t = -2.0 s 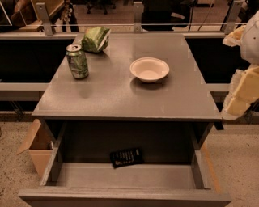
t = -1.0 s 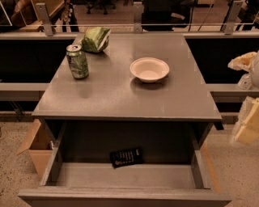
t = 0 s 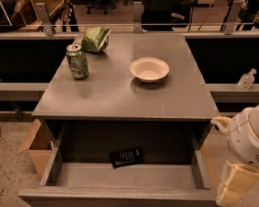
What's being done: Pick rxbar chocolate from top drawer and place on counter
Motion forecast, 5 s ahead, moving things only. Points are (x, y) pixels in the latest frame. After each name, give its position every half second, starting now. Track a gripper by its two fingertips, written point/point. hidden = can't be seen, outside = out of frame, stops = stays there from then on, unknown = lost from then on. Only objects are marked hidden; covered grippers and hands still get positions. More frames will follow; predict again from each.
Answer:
robot gripper with yellow fingers: (212, 121)/(222, 203) (210, 123)/(219, 203) (202, 128)/(210, 204) (193, 131)/(199, 202) (184, 134)/(188, 200) (177, 135)/(179, 197) (175, 134)/(174, 193) (173, 133)/(168, 190) (171, 132)/(160, 185) (165, 132)/(150, 181) (151, 131)/(136, 178)

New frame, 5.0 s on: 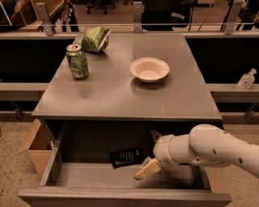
robot gripper with yellow fingers: (151, 131)/(136, 178) (150, 131)/(134, 177) (144, 129)/(130, 175) (137, 131)/(125, 177) (130, 132)/(121, 178) (125, 133)/(117, 178) (119, 135)/(112, 175) (113, 148)/(110, 165) (113, 149)/(110, 167) (115, 142)/(111, 174) (119, 133)/(111, 183)

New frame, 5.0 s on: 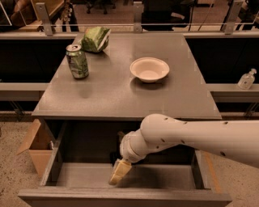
black chocolate rxbar: (127, 158) (127, 158) (127, 158) (127, 158) (127, 158) (127, 159) (127, 165) (135, 165) (140, 165) (146, 161) (151, 148)
robot gripper with yellow fingers: (119, 133)/(111, 183) (122, 134)/(114, 184) (126, 135)/(118, 185) (127, 137)/(121, 185) (127, 139)/(121, 185) (125, 147)/(120, 177) (122, 158)/(120, 173) (128, 158)/(126, 172) (135, 156)/(130, 173) (141, 150)/(135, 169) (146, 136)/(140, 156)

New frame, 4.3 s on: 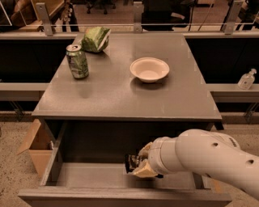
black chocolate rxbar: (144, 165) (149, 153) (155, 140) (153, 128) (137, 118) (123, 111) (115, 103) (108, 98) (106, 96) (107, 96) (107, 98)
robot gripper with yellow fingers: (139, 154)/(133, 173) (144, 141)/(138, 161) (150, 127)/(143, 148) (148, 114)/(142, 136) (132, 101)/(127, 127) (116, 96)/(115, 120) (108, 90)/(108, 113) (101, 87)/(101, 107) (99, 84)/(100, 105) (99, 82)/(100, 104) (98, 75)/(99, 100)

